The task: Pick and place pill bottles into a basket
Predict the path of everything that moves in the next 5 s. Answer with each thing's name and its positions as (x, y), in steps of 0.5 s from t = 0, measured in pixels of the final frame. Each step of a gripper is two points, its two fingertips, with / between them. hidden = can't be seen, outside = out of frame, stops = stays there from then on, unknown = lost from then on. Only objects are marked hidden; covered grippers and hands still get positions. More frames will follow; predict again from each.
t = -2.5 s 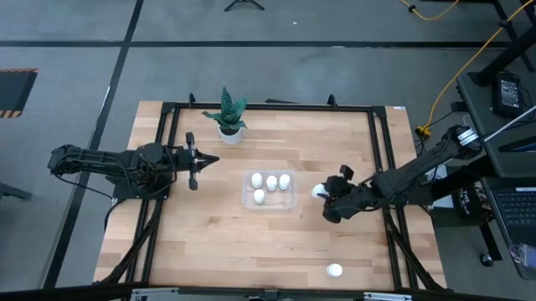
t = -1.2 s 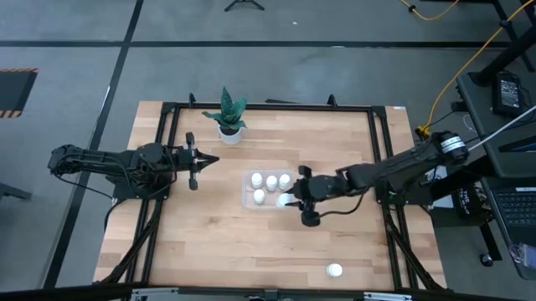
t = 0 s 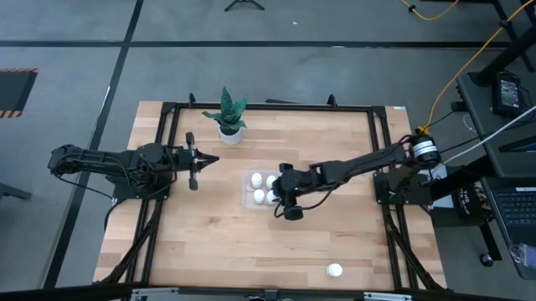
robot's right gripper: (274, 201)/(273, 193) (271, 201)/(271, 193) (271, 202)/(270, 192) (271, 202)/(270, 192) (271, 198)/(270, 187) (294, 181)/(294, 180) (318, 192)/(318, 192) (332, 214)/(332, 214) (342, 224)/(342, 223) (340, 221)/(339, 220) (337, 220)/(336, 219)

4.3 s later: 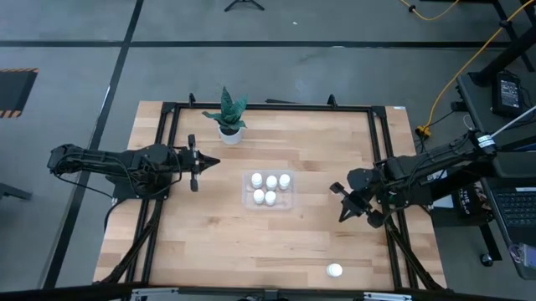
robot's right gripper: (341, 222)/(340, 222) (338, 220)/(337, 219) (337, 220)/(336, 220) (335, 220)/(334, 220) (336, 230)/(336, 230) (338, 238)/(338, 238) (343, 249)/(343, 249) (343, 269)/(343, 269) (343, 270)/(343, 269) (340, 275)/(342, 264) (337, 282)/(340, 265)

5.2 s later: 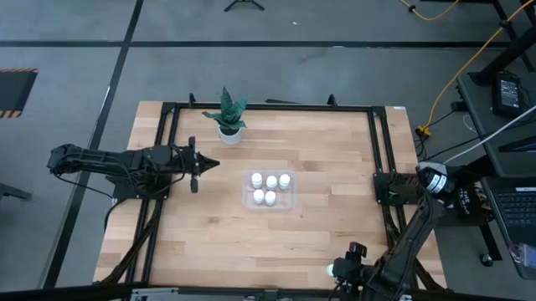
white pill bottle: (334, 270) (334, 270) (334, 270) (334, 270) (334, 270) (334, 270) (334, 270) (333, 269) (325, 249) (317, 229) (300, 209)
robot's right gripper: (336, 281)/(340, 264) (334, 276)/(338, 259) (334, 277)/(338, 261) (335, 275)/(338, 263) (335, 275)/(338, 263) (334, 274)/(337, 260) (335, 272)/(337, 263) (334, 269)/(335, 260) (333, 260)/(335, 250) (321, 238)/(321, 229) (305, 212)/(304, 202)

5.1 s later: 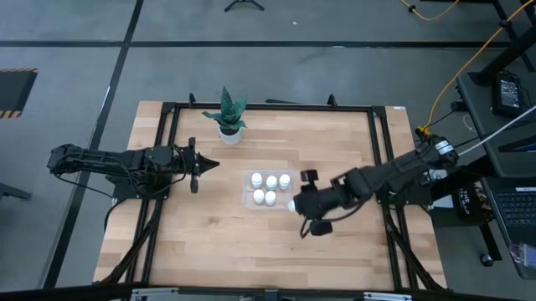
white pill bottle: (296, 205) (283, 193) hidden hidden hidden hidden hidden hidden (282, 199) stops
robot's right gripper: (300, 210)/(298, 200) (286, 196)/(284, 187) (284, 201)/(282, 192) (285, 202)/(283, 193) (284, 203)/(282, 194) (284, 202)/(282, 193) (282, 202)/(280, 193) (284, 204)/(280, 191) (288, 191)/(286, 182) (300, 177)/(300, 176) (313, 165)/(313, 165)

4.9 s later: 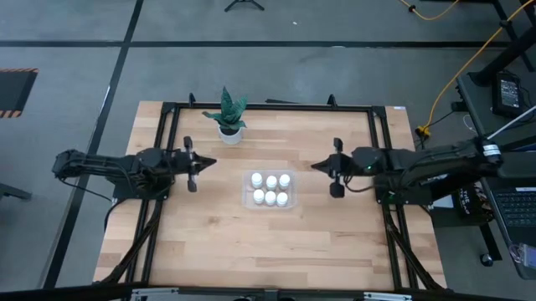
robot's left gripper: (217, 161)/(217, 161) (211, 160)/(211, 160) (212, 160)/(212, 160) (211, 157)/(211, 157) (208, 148)/(208, 148) stops
robot's right gripper: (311, 168)/(311, 167) (321, 159)/(321, 158) (336, 155)/(336, 155) (333, 160)/(333, 160) (333, 161)/(333, 160) (333, 161)/(333, 160) (333, 164)/(333, 163) (340, 186)/(340, 185) (346, 196)/(346, 195) stops

